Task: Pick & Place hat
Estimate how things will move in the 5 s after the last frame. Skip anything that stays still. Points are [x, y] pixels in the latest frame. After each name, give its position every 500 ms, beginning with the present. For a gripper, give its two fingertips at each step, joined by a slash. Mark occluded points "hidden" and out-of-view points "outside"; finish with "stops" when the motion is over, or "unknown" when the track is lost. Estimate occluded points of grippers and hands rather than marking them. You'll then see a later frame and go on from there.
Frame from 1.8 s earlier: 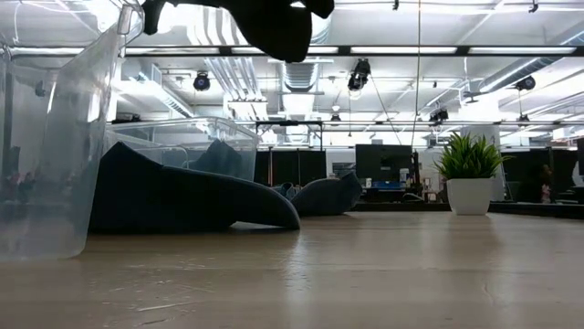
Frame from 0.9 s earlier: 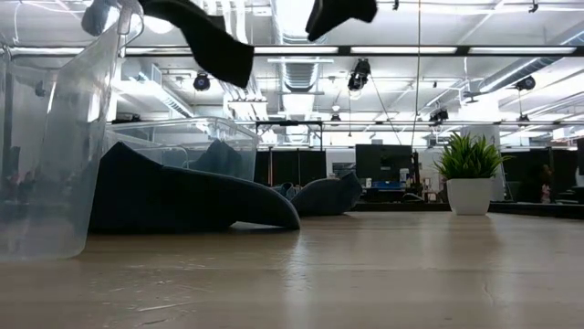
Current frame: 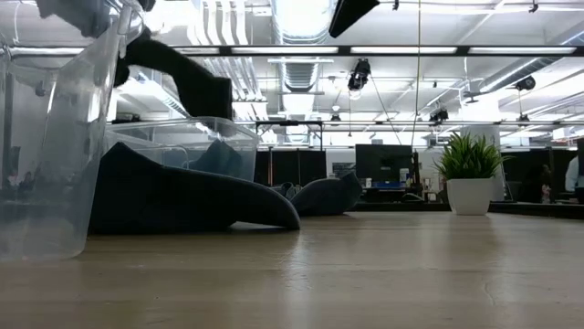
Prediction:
dark green baseball cap: [182, 80] [189, 115] [182, 128] [181, 131] [173, 140] [168, 147] [166, 149] [162, 150] [160, 152] [157, 155] [154, 159]
clear plastic bin: [178, 167] [178, 167] [178, 167] [177, 167] [173, 166] [171, 167] [169, 167] [163, 167] stops
blue baseball cap: [203, 174] [203, 174] [203, 174] [202, 174] [198, 176] [195, 177] [193, 178] [187, 179] stops
left gripper: [143, 60]/[149, 49] [146, 94]/[153, 83] [142, 106]/[151, 95] [140, 107]/[149, 96] [136, 118]/[144, 107] [134, 126]/[142, 116] [133, 128]/[142, 118] [132, 129]/[142, 120] [158, 119]/[169, 106] [156, 131]/[172, 123] [144, 146]/[166, 144]

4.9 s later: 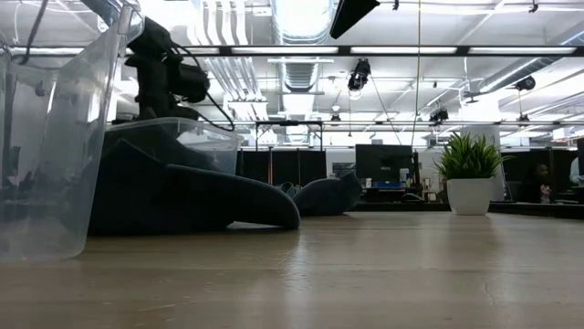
left gripper: [146, 146]/[168, 144] [136, 143]/[160, 143] [134, 146]/[158, 147] [150, 148]/[169, 144] [162, 95]/[173, 79] [175, 35]/[178, 8] [183, 33]/[185, 4] [192, 31]/[191, 1] [196, 32]/[196, 1] [197, 34]/[198, 3] [199, 33]/[201, 2]
right gripper: [335, 39]/[329, 35] [335, 39]/[329, 35] [335, 39]/[330, 35] [336, 39]/[330, 35] [347, 40]/[342, 36] [388, 43]/[383, 39] outside outside outside outside outside

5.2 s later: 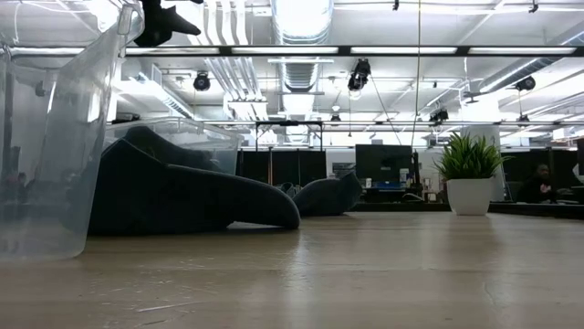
dark baseball cap: hidden hidden hidden hidden [546, 154] [490, 80] [413, 42] [359, 22] [329, 13] [314, 8] [312, 5]
left gripper: [201, 32]/[203, 2] [200, 30]/[199, 0] [199, 27]/[196, 0] [197, 24]/[193, 0] [196, 21]/[190, 0] [190, 15]/[181, 0] outside outside outside outside outside

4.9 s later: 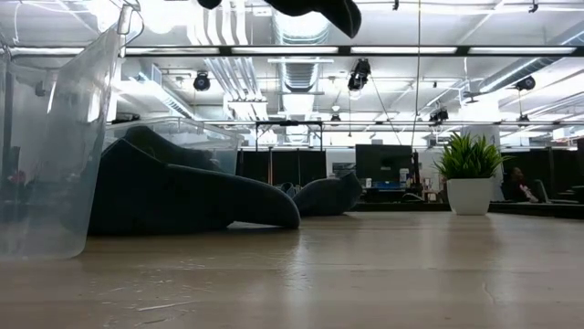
dark baseball cap: [312, 5] [310, 5] [308, 5] [306, 4] [305, 4] [299, 3] [299, 3] [296, 3] [294, 3] stops

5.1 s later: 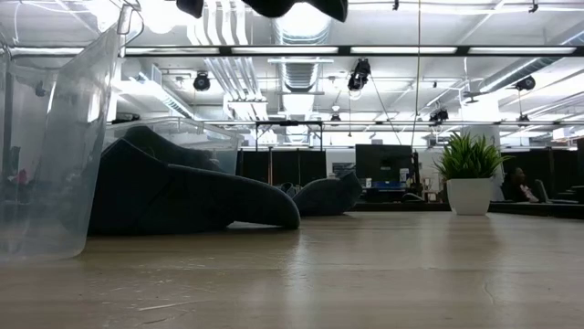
dark baseball cap: [292, 3] [281, 9] [292, 3] hidden hidden hidden hidden hidden [14, 11] [15, 15] [10, 7]

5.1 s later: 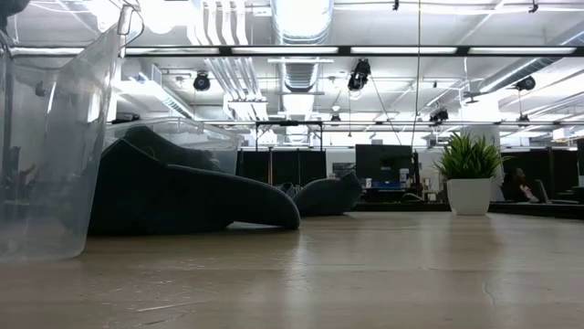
dark baseball cap: [9, 5] [7, 4] hidden hidden [17, 17] [10, 89] [10, 131] [9, 142] [8, 141] [12, 145] [16, 148]
clear plastic bin: [51, 137] [51, 137] [51, 137] [51, 137] [50, 137] [38, 127] [35, 126] [36, 131] [34, 130] [39, 130] [43, 131]

